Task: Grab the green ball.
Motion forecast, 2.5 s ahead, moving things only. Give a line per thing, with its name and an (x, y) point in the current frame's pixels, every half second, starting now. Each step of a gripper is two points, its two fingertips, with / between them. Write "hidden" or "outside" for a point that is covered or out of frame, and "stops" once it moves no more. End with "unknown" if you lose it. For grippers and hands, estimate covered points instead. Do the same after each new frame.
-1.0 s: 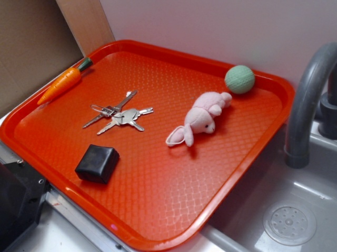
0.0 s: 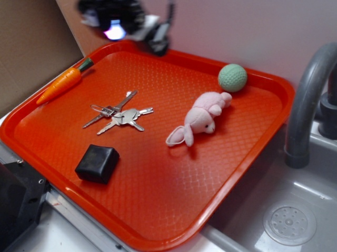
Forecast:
green ball: (232, 78) (234, 81) (237, 85) (233, 83) (211, 68) (119, 18)
robot's right gripper: (131, 34)/(165, 44) (203, 44)/(237, 53) (217, 82)/(249, 88) (226, 90)/(248, 94) (199, 58)/(216, 62) (84, 16)/(98, 12)

